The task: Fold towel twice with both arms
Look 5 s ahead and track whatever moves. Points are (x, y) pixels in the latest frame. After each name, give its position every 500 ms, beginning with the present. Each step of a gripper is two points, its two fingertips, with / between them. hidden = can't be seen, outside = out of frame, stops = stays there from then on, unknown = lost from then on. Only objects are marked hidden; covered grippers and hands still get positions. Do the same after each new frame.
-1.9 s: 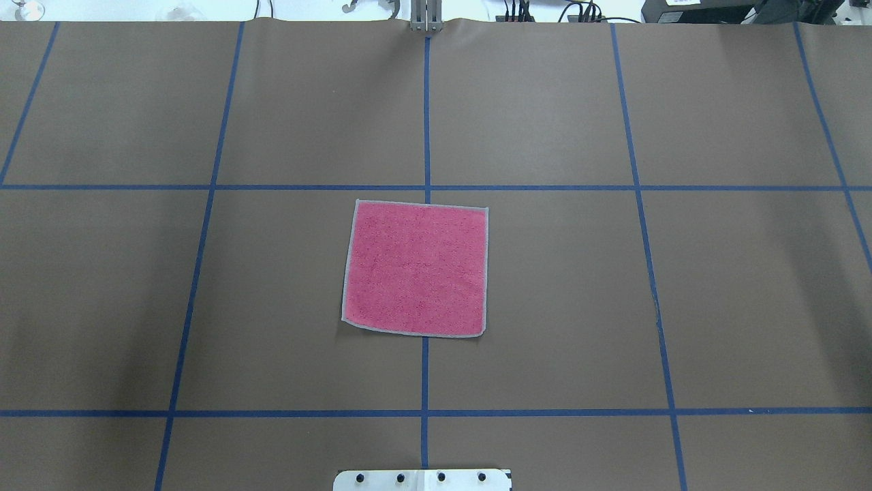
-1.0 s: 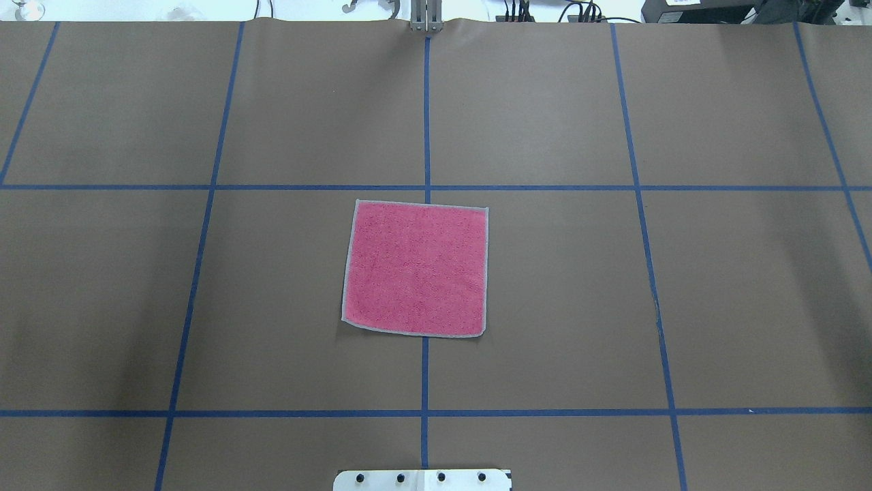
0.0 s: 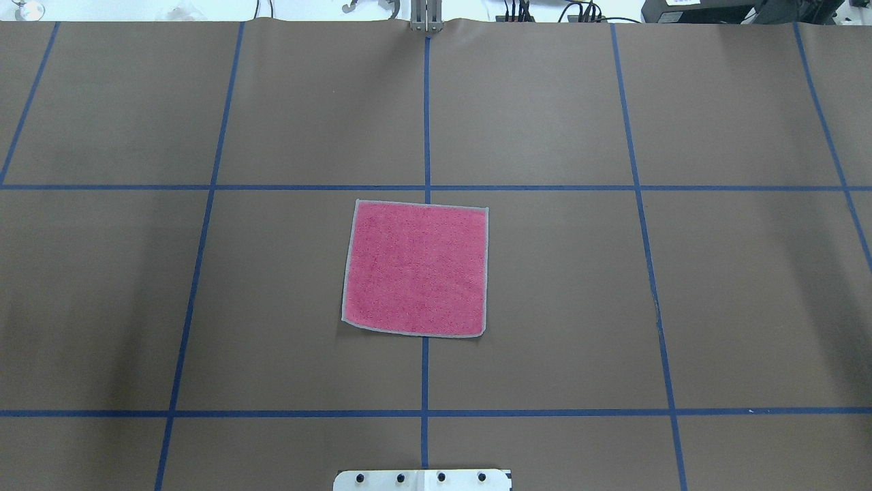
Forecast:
robot's left gripper: outside outside outside outside outside outside/(15, 182) stops
robot's right gripper: outside outside (736, 197)/(786, 212) (569, 222)/(615, 251) (476, 262)/(513, 301) (460, 281)/(490, 319) (464, 300)/(491, 336) (470, 308)/(494, 340) (470, 318)/(489, 343) (471, 320)/(486, 339) (473, 324)/(482, 334)

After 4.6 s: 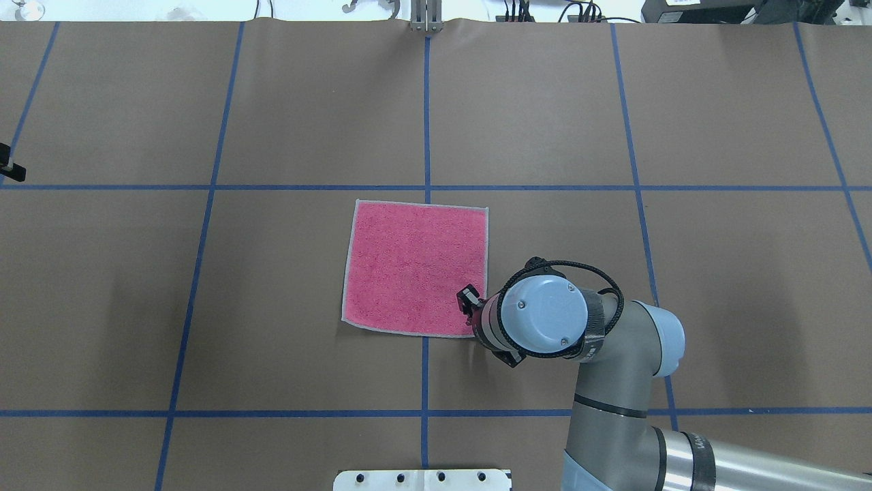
pink and grey towel: (417, 267) (417, 267) (417, 267) (417, 267) (424, 271) (429, 277) stops
robot's left gripper: outside/(20, 181) outside/(22, 180) outside/(22, 179) outside/(52, 169) (121, 208)/(173, 187) (246, 303)/(296, 276) (308, 347)/(354, 323) (330, 343)/(367, 324) (343, 341)/(367, 329) (350, 343)/(373, 332) (353, 343)/(370, 335)
robot's right gripper: (472, 321)/(485, 338) (473, 324)/(481, 334) (475, 328)/(479, 332) (481, 329)/(481, 329) (496, 331)/(496, 331) (501, 333)/(501, 333) stops

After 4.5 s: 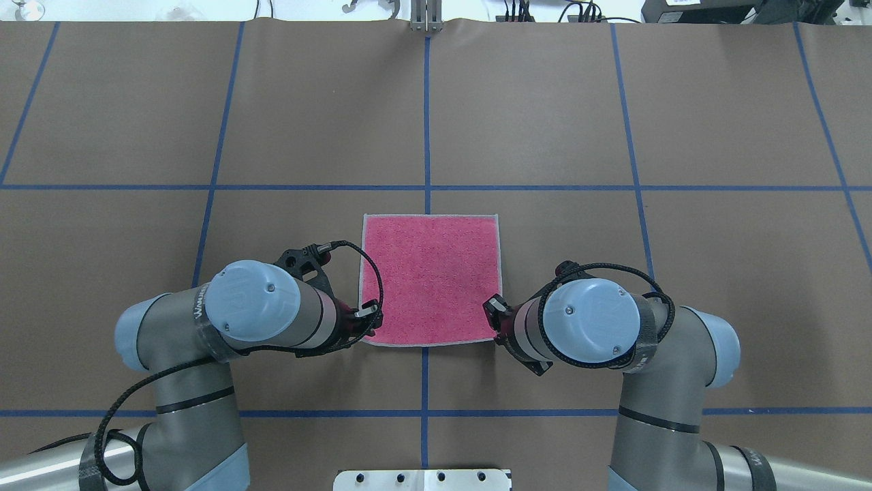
pink and grey towel: (431, 280) (431, 280) (431, 281) (430, 282) (429, 287) (428, 282) (428, 275) (428, 264) (427, 257) stops
robot's left gripper: (350, 343)/(373, 332) (353, 343)/(370, 335) (360, 340)/(364, 339) (363, 339)/(363, 339) (362, 343)/(362, 343) (367, 346)/(367, 346) (367, 295)/(367, 295) (366, 251)/(366, 251) (357, 235)/(357, 235) (356, 230)/(356, 230) (360, 226)/(360, 226)
robot's right gripper: (501, 339)/(501, 339) (502, 339)/(502, 339) (502, 339)/(502, 339) (501, 339)/(501, 339) (498, 342)/(499, 342) (495, 338)/(496, 339) (488, 282)/(489, 282) (481, 241)/(481, 241) (486, 224)/(486, 225) stops

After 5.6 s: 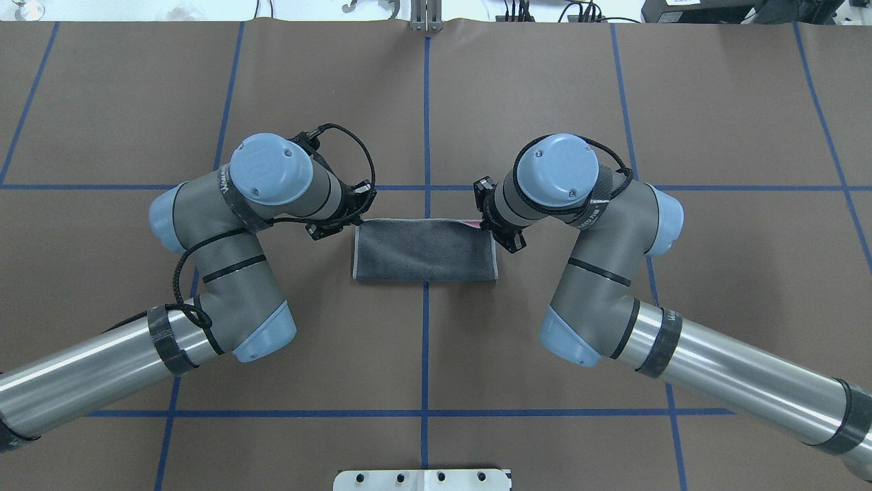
robot's left gripper: (359, 221)/(359, 221) (346, 221)/(366, 205) (339, 221)/(369, 197) (340, 221)/(370, 197) (340, 221)/(370, 197) (340, 221)/(370, 197) (340, 221)/(370, 197) (341, 220)/(371, 196) (340, 217)/(370, 192) stops
robot's right gripper: (487, 226)/(487, 227) (487, 226)/(487, 227) (488, 227)/(488, 227) (489, 227)/(489, 227) (490, 227)/(490, 227) (491, 229)/(491, 229) (492, 230)/(492, 231) (496, 218)/(512, 248) (488, 232)/(509, 276) (480, 254)/(495, 294) (480, 266)/(492, 298)

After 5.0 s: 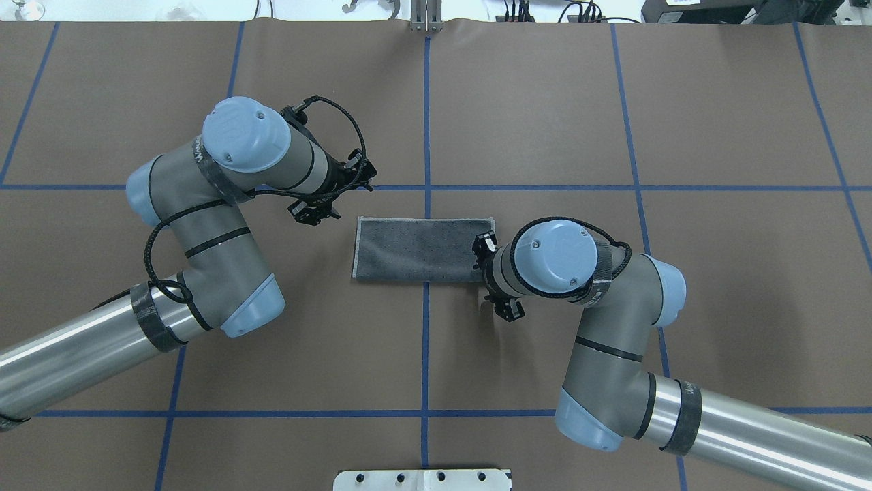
pink and grey towel: (425, 250) (425, 250) (426, 250) (434, 261) (442, 271) (446, 289) (449, 308) (452, 327) stops
robot's left gripper: (338, 215)/(368, 189) (337, 214)/(368, 189) (338, 214)/(368, 188) (339, 211)/(370, 184) (341, 207)/(373, 180) (342, 208)/(373, 181) (345, 213)/(376, 186) (360, 249)/(392, 223) (377, 289)/(398, 272) (381, 297)/(397, 285) (380, 299)/(396, 287)
robot's right gripper: (481, 268)/(491, 296) (485, 273)/(491, 289) (490, 278)/(490, 280) (495, 277)/(495, 277) (505, 301)/(506, 302) (481, 364)/(482, 367) (463, 377)/(470, 394) (477, 293)/(502, 347) (513, 215)/(542, 263) (523, 206)/(552, 252) (525, 208)/(555, 253)

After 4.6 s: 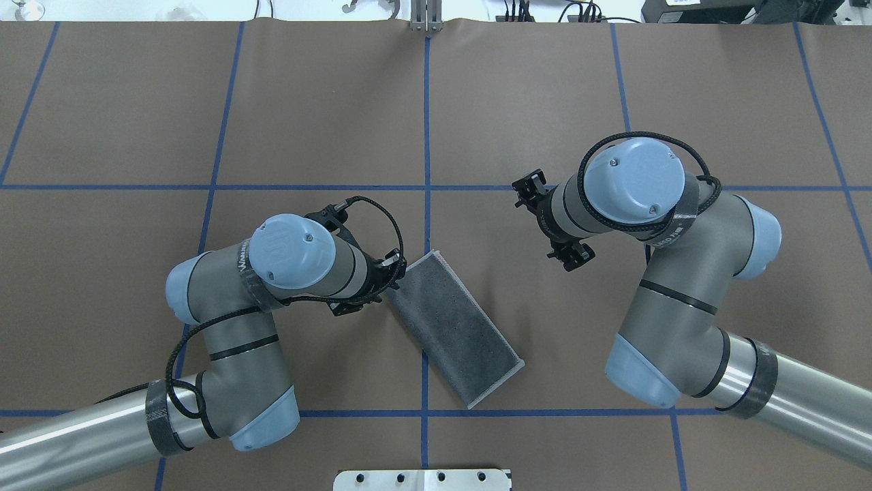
pink and grey towel: (452, 329) (452, 329) (452, 329) (452, 328) (451, 321) (444, 283) (436, 245) (433, 235) stops
robot's left gripper: (380, 298)/(396, 286) (381, 299)/(397, 287) (382, 299)/(398, 287) (386, 297)/(397, 289) (397, 287)/(397, 286) (405, 239)/(406, 239) (419, 185)/(420, 185) (408, 163)/(430, 148) (393, 209)/(424, 183) (377, 274)/(415, 240) (388, 305)/(419, 279)
robot's right gripper: (523, 206)/(553, 252) (526, 209)/(556, 254) (525, 209)/(555, 254) (525, 209)/(555, 254) (526, 207)/(555, 252) (535, 196)/(564, 242) (537, 193)/(566, 239) (536, 191)/(564, 238) (534, 190)/(563, 237) (537, 191)/(568, 235) (540, 191)/(573, 234)

